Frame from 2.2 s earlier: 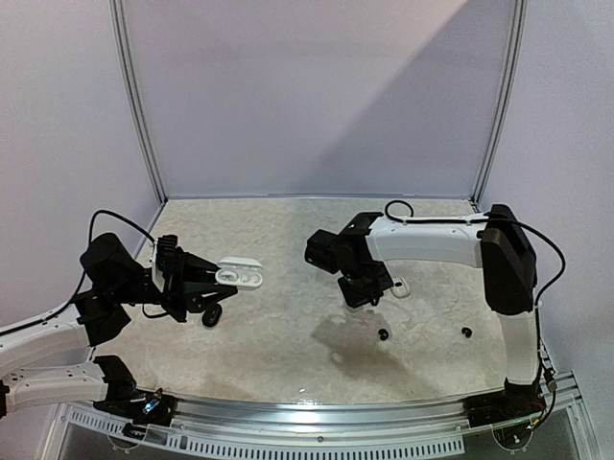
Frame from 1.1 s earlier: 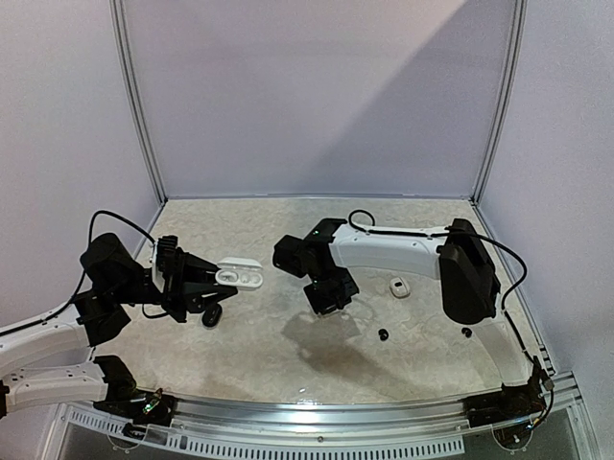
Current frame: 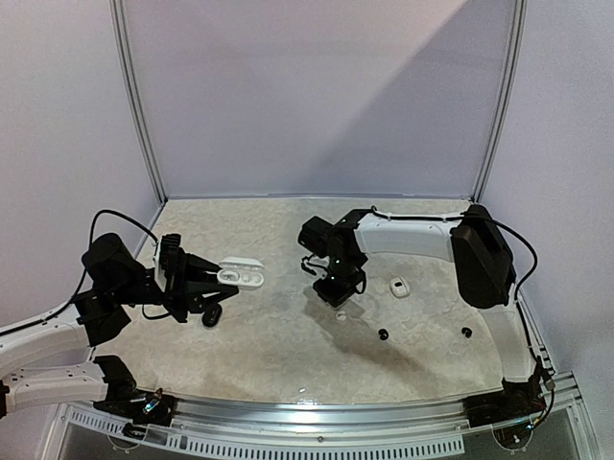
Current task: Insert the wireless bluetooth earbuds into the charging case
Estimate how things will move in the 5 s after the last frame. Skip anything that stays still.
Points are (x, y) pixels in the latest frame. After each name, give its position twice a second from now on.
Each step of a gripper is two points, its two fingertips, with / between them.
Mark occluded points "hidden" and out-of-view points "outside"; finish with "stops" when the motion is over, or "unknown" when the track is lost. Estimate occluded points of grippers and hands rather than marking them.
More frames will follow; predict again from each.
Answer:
white earbud: (341, 315) (342, 316) (351, 323) (357, 327) hidden hidden hidden hidden hidden hidden hidden
robot's right gripper: (334, 303)/(336, 302) (342, 310)/(342, 309) (356, 317)/(357, 317) (367, 302)/(371, 299) (363, 339)/(363, 327) (357, 335)/(356, 326) (362, 337)/(361, 329) (360, 333)/(358, 325) (355, 323)/(354, 317) (342, 314)/(341, 308) (332, 307)/(332, 301)

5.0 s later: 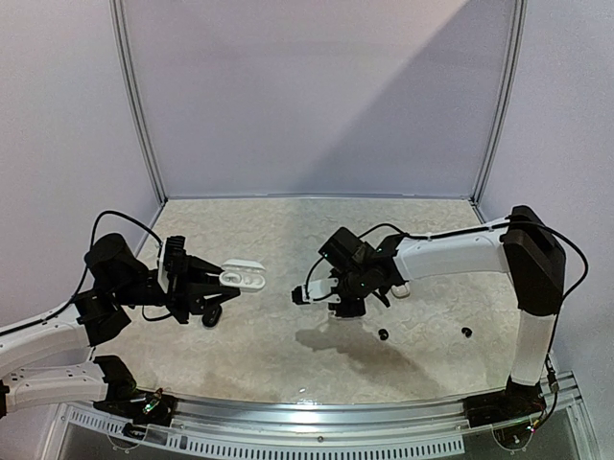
white charging case: (243, 275) (242, 275) (242, 275) (242, 275) (242, 274) (244, 270) (245, 262) (244, 255) (243, 249) stops
white earbud: hidden hidden hidden hidden hidden (325, 262) (296, 248) (261, 242) (252, 243) stops
robot's left gripper: (239, 276)/(238, 289) (239, 276)/(238, 289) (238, 275)/(238, 289) (238, 276)/(238, 289) (239, 276)/(238, 289) (240, 271)/(241, 283) (241, 264)/(242, 275) (240, 257)/(241, 268) (239, 252)/(242, 263) stops
robot's right gripper: (332, 307)/(331, 300) (336, 301)/(336, 292) (339, 312)/(339, 304) (345, 319)/(345, 315) (346, 320)/(346, 318) (339, 294)/(340, 293) (291, 231)/(291, 230) (268, 240)/(268, 239) (261, 243)/(261, 242) stops

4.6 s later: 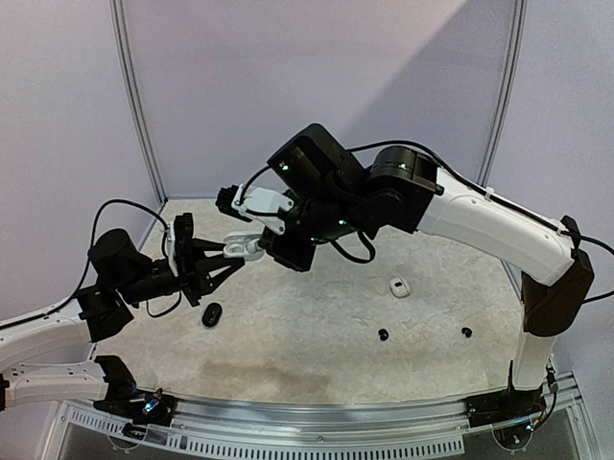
white charging case: (244, 245) (247, 246) (247, 246) (246, 245) (246, 244) (245, 243) (247, 245) (245, 243) (243, 241) (244, 247) (241, 228)
robot's right gripper: (262, 245)/(262, 244) (263, 245)/(263, 245) (263, 246)/(264, 243) (262, 245)/(263, 242) (260, 244)/(262, 240) (259, 243)/(263, 235) (260, 246)/(266, 234) (260, 243)/(267, 230) (257, 235)/(266, 220) (266, 192)/(280, 177) (260, 226)/(278, 215)

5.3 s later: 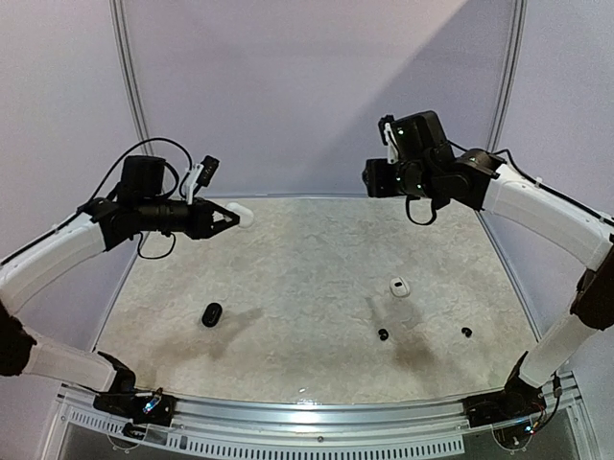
white charging case: (239, 215) (223, 264) (227, 279) stops
black charging case: (212, 314) (212, 314) (212, 314) (212, 314) (213, 314) (216, 305) (217, 239) (231, 224) (246, 225) (263, 226) (292, 166)
robot's left gripper: (232, 218)/(237, 220) (221, 272)/(227, 267) (201, 279)/(228, 264) (196, 284)/(217, 302) (204, 312)/(220, 327) (211, 310)/(220, 319) (212, 211)/(216, 234) (234, 208)/(237, 231) (244, 212)/(248, 235) (237, 185)/(256, 233) (250, 202)/(252, 219)
robot's right gripper: (361, 178)/(385, 177) (375, 242)/(402, 237) (370, 247)/(404, 241) (357, 246)/(395, 236) (364, 252)/(402, 243) (360, 250)/(398, 240) (303, 177)/(327, 178) (234, 206)/(257, 202) (238, 221)/(249, 220) (259, 223)/(267, 222) (291, 166)/(296, 160)

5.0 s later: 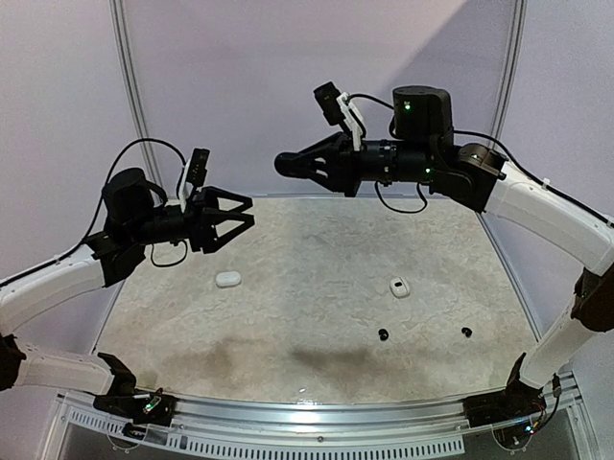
black charging case: (293, 165) (278, 167) (261, 189) (258, 193) (260, 196) (265, 211) (269, 218) (272, 222) stops
robot's left gripper: (250, 202)/(252, 219) (255, 181)/(250, 200) (259, 197)/(256, 209) (259, 199)/(257, 209) (258, 199)/(257, 208) (261, 215)/(261, 227) (263, 223)/(263, 235) (269, 226)/(268, 234) (271, 233)/(271, 241) stops
robot's right gripper: (291, 166)/(296, 160) (278, 166)/(281, 159) (257, 194)/(260, 185) (256, 197)/(258, 188) (256, 205)/(266, 183) (256, 212)/(267, 193) (261, 207)/(272, 191) (263, 206)/(277, 191) (343, 164)/(363, 164) (465, 298)/(477, 300) (469, 319)/(476, 320)

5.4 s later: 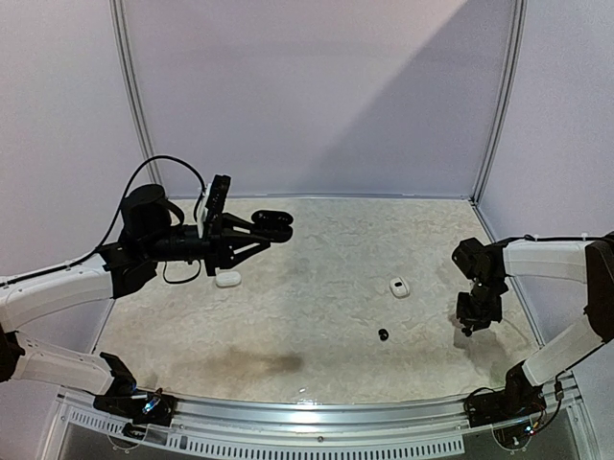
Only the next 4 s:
black earbud: (466, 333) (464, 334) (461, 336) (457, 337) (447, 341) (436, 345) (429, 348) (415, 350) hidden
robot's right gripper: (469, 327)/(474, 328) (466, 329)/(470, 330) (460, 333)/(466, 335) (457, 335)/(459, 335) (444, 338)/(445, 338) (434, 342)/(440, 343) (429, 347)/(432, 347) (421, 348)/(421, 348) (398, 312)/(398, 312)

